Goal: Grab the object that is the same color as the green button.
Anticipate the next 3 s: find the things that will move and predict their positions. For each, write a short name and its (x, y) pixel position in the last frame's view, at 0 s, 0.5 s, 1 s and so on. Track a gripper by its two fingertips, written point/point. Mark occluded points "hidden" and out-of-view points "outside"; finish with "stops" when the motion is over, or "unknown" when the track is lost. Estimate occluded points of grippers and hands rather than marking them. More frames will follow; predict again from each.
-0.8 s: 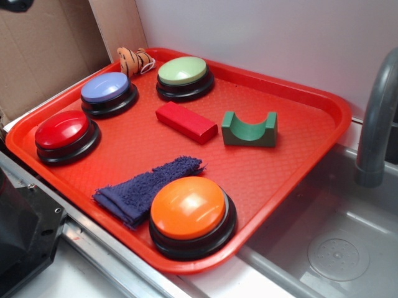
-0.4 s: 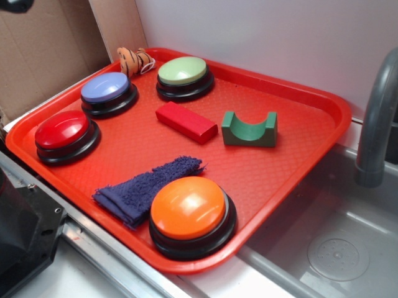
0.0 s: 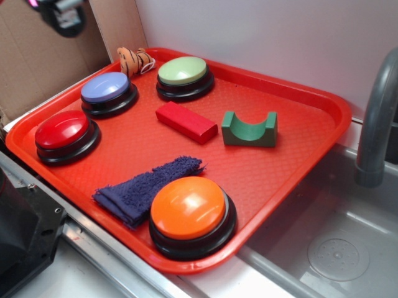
green arch block: (249, 130) (249, 130) (249, 130) (250, 130) (253, 130) (226, 84) (172, 10)
robot's right gripper: (49, 2)/(71, 20) (150, 22)/(168, 52) (212, 73)/(224, 105) (227, 113)/(233, 145) (235, 115)/(239, 141) (203, 92)/(216, 112) (129, 22)/(155, 30)

